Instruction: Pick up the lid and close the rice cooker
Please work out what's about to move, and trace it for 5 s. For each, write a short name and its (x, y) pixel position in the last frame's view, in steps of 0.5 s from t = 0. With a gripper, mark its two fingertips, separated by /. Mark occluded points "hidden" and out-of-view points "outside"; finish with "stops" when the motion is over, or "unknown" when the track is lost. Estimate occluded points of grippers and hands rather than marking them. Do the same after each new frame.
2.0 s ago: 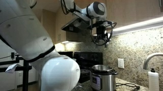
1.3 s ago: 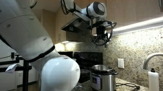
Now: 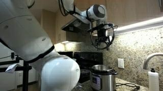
gripper: (108, 50)/(99, 51) (122, 60)/(110, 60) (159, 63)/(135, 62) (157, 63)/(134, 62) outside/(154, 64) outside outside outside outside outside outside

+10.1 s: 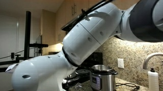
black and silver cooker lid: hidden hidden hidden hidden hidden hidden hidden hidden hidden (158, 88) (150, 83)
gripper: outside outside outside outside outside outside outside outside outside (158, 81)/(158, 81) (144, 73)/(144, 73)

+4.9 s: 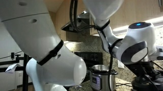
black and silver cooker lid: (152, 85) (147, 77) (144, 68) (132, 67) (120, 65) (112, 65) (107, 67) (105, 68) (103, 68) stops
gripper: (147, 75)/(147, 75) (141, 67)/(141, 66) (138, 58)/(138, 58) (127, 55)/(127, 55) (114, 57)/(113, 57) (107, 60)/(107, 59) (103, 61)/(103, 60) (103, 61)/(103, 60) (100, 61)/(100, 61) stops

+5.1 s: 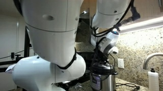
gripper: (101, 62)/(101, 61) (102, 62)/(102, 61) (103, 62)/(103, 62) (104, 62)/(104, 61) (103, 61)/(103, 61) (104, 61)/(104, 61) (105, 61)/(105, 61) (105, 61)/(105, 61) (103, 59)/(103, 58) (102, 59)/(102, 59) (105, 60)/(105, 60)

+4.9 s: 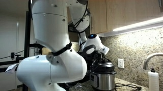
black and silver cooker lid: (103, 67) (103, 67) (103, 66) (103, 66) (103, 66) (102, 66) (102, 65) (102, 64) (103, 63) (103, 65) (103, 66)

